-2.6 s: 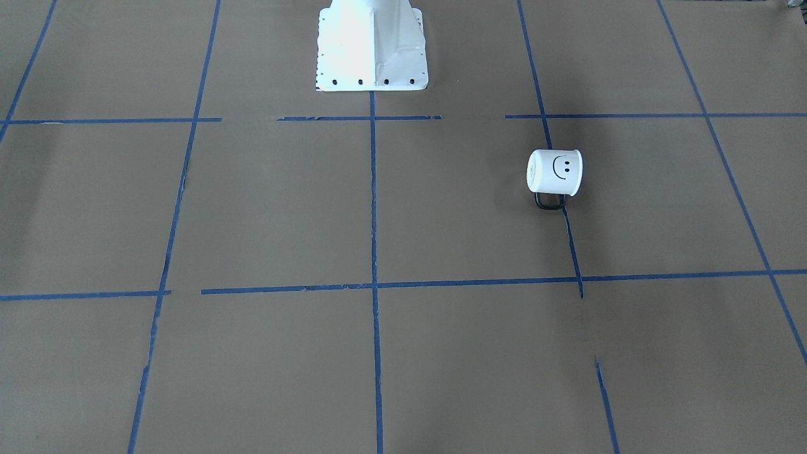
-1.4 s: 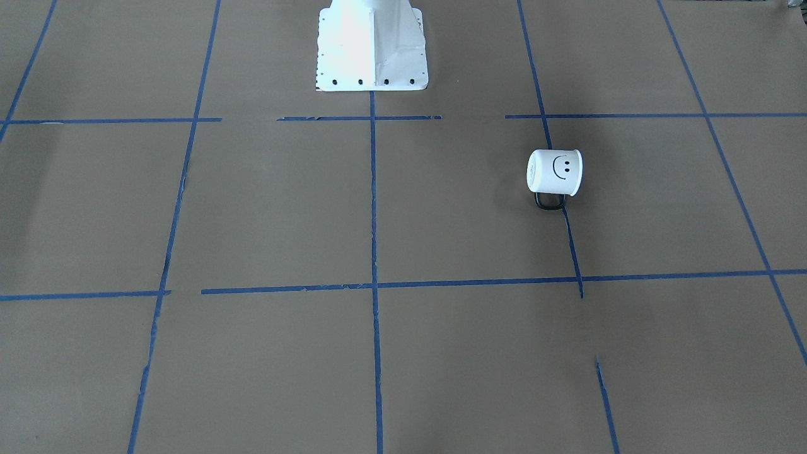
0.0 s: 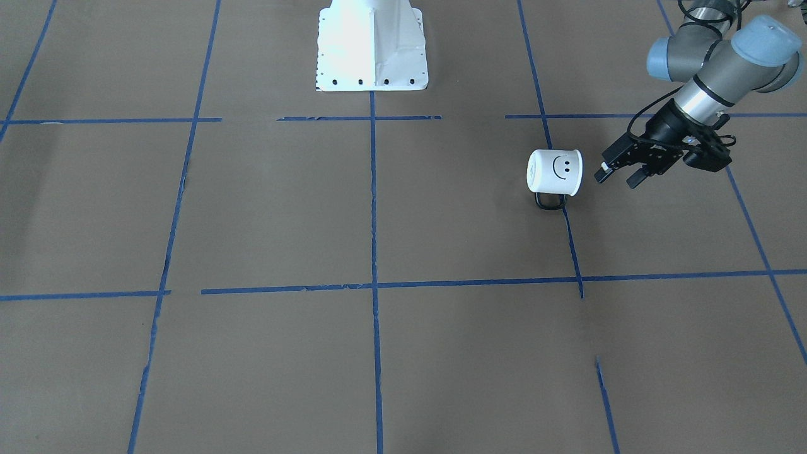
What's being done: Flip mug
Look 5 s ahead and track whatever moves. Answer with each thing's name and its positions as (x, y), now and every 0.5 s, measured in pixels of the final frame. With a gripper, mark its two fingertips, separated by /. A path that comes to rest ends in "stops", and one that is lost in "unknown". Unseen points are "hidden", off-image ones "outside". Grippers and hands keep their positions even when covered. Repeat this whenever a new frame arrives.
white smiley mug with black handle: (555, 174) (555, 174) (555, 174) (553, 173) (549, 171) (545, 170) (522, 170) (482, 175) (443, 186) (404, 197) (381, 201)
robot's left gripper: (629, 187)/(598, 182) (596, 184)/(573, 175) (595, 178)/(578, 160) (582, 176)/(568, 156) (568, 177)/(555, 159) (548, 167)/(545, 163) (515, 154)/(515, 153) (470, 170)/(469, 169) (423, 198)/(421, 198) (381, 215)/(379, 216) (364, 212)/(362, 214)

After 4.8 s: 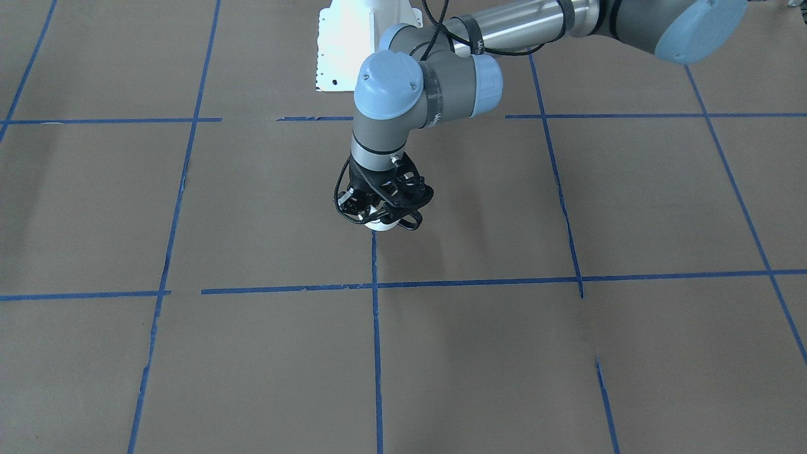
robot's left gripper: (367, 216)/(365, 217) (362, 208)/(360, 209) (366, 205)/(356, 210) (376, 183)/(338, 200) (431, 164)/(385, 176) (584, 183)/(532, 184) (796, 185)/(732, 176) outside outside stops

